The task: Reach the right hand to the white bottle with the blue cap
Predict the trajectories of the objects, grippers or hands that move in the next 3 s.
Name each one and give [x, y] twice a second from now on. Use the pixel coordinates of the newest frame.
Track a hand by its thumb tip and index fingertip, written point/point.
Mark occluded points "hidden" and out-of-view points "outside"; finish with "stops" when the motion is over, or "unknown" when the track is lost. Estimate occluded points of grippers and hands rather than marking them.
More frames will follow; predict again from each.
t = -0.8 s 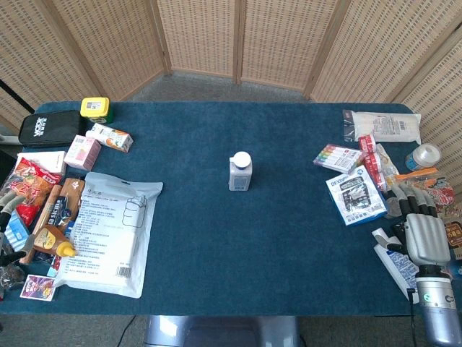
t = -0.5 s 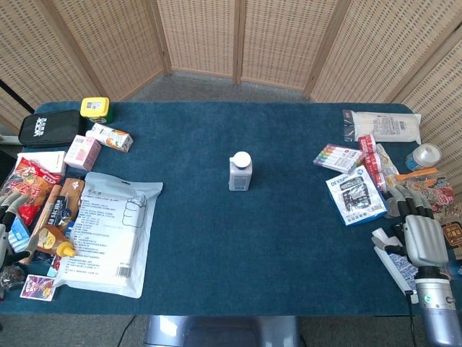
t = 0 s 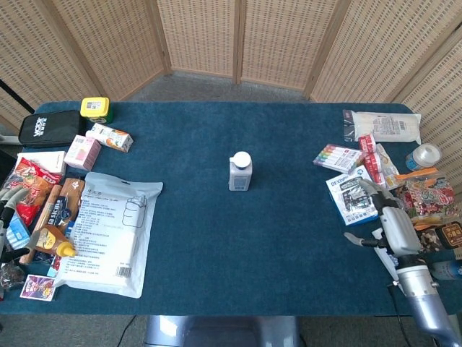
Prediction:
left hand: [38, 232]/[29, 190] [38, 231]/[25, 187] [38, 233]/[26, 188] [40, 236]/[28, 190] [41, 238]/[28, 192] [37, 241]/[23, 195] [35, 241]/[19, 196]
right hand: [345, 234]/[361, 182] [295, 214]/[300, 164] [278, 204]/[282, 156] [261, 194]/[262, 150] [243, 188]/[245, 146] [235, 183]/[238, 147] [235, 181]/[238, 156]

